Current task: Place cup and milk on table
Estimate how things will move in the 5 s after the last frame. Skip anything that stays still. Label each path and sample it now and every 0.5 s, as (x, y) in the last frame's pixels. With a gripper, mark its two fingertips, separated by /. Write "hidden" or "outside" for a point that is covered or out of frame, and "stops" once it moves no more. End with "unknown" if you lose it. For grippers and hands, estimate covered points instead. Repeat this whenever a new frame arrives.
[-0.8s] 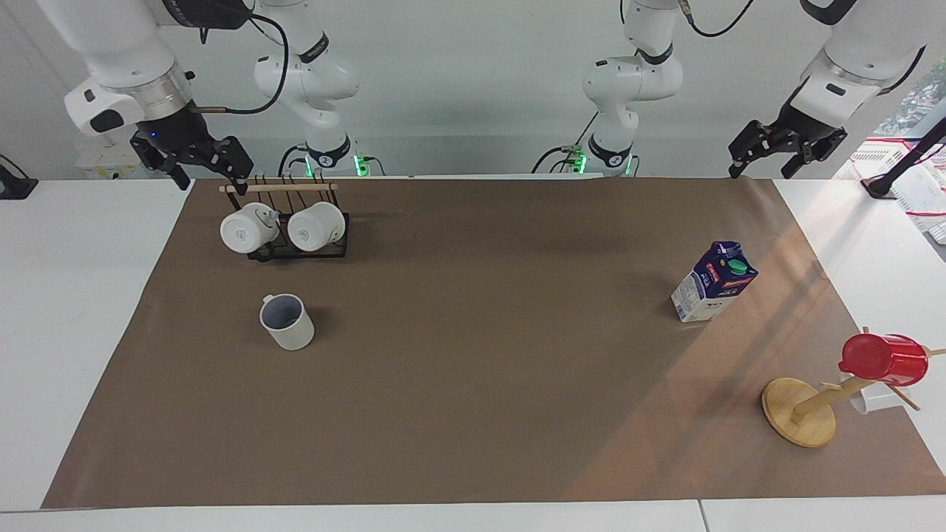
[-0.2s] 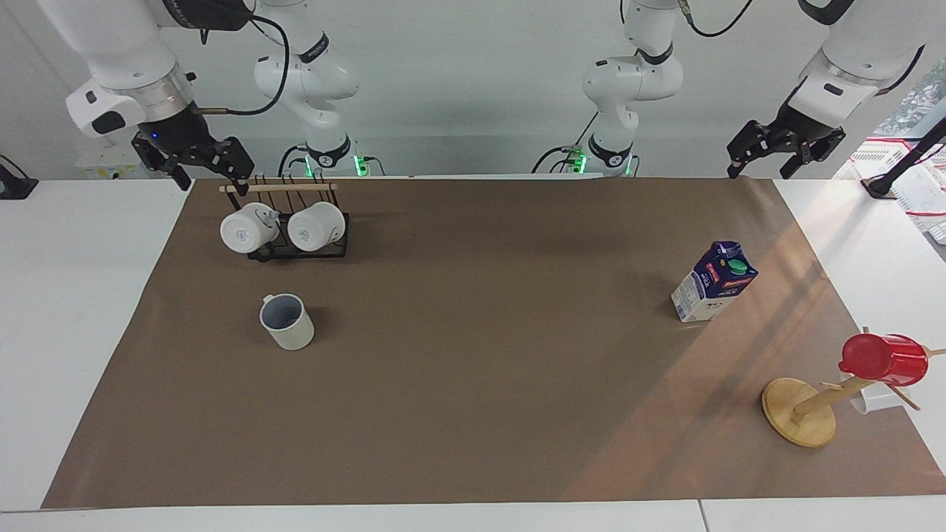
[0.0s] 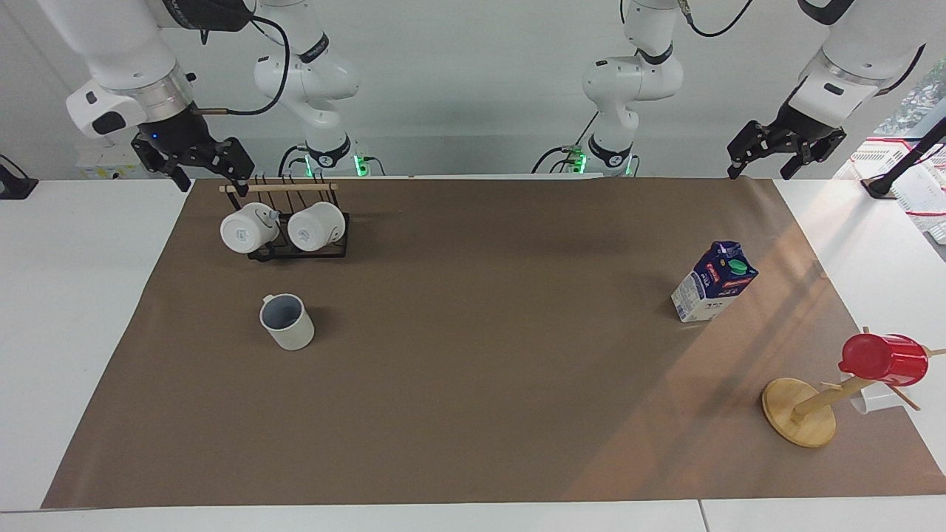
white mug with grey interior: (288, 322) (288, 322) (288, 322) (288, 322) (288, 322) (288, 322) (295, 317) (389, 302) (440, 302) (446, 308) (441, 312)
blue and white milk carton: (714, 282) (714, 282) (714, 282) (714, 282) (714, 282) (714, 282) (714, 282) (714, 282) (720, 278) (708, 272) (625, 272)
robot's left gripper: (736, 175)/(785, 175) (735, 185)/(784, 185) (735, 185)/(784, 184) (732, 203)/(781, 203) (716, 248)/(760, 246) (710, 263)/(752, 260) (717, 267)/(757, 263) (713, 269)/(751, 266) (729, 267)/(747, 266) (731, 250)/(750, 248) (619, 250)/(638, 247)
robot's right gripper: (187, 188)/(242, 192) (189, 197)/(245, 198) (206, 276)/(258, 265) (241, 318)/(286, 304) (246, 327)/(284, 315) (257, 328)/(282, 320) (273, 323)/(275, 322) (371, 304)/(373, 303) (429, 308)/(431, 307) (427, 307)/(429, 308) (417, 310)/(431, 312)

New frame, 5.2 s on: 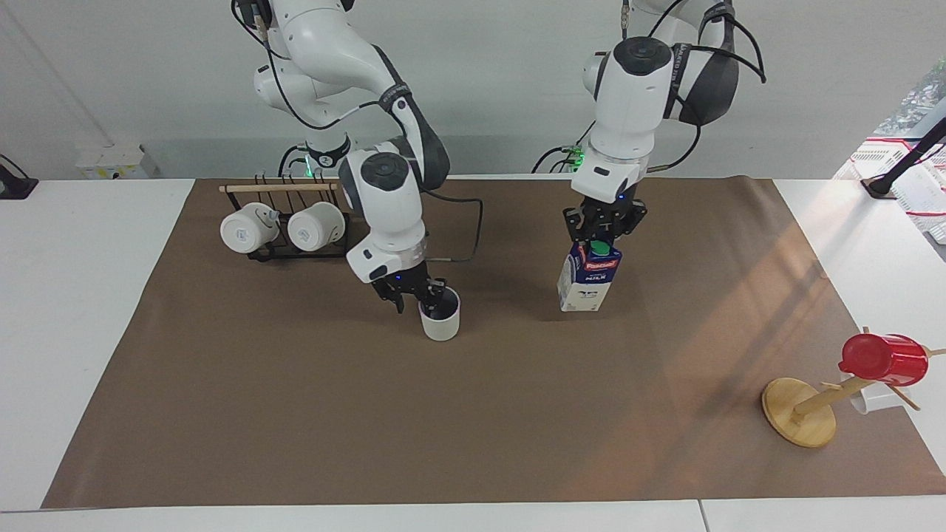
blue and white milk carton: (590, 273) (528, 289) (492, 300) (484, 298) stops
robot's left gripper: (588, 253)/(607, 250) (521, 269)/(540, 266) (484, 284)/(502, 282) (474, 282)/(492, 280) (467, 284)/(513, 277) (536, 259)/(583, 249) (651, 243)/(698, 235) (735, 224)/(784, 221) (743, 203)/(791, 201) (736, 200)/(784, 199) (734, 199)/(782, 199)
robot's right gripper: (398, 310)/(424, 314) (297, 268)/(346, 274) (237, 211)/(291, 216) (194, 186)/(247, 192) (201, 192)/(255, 197) stops

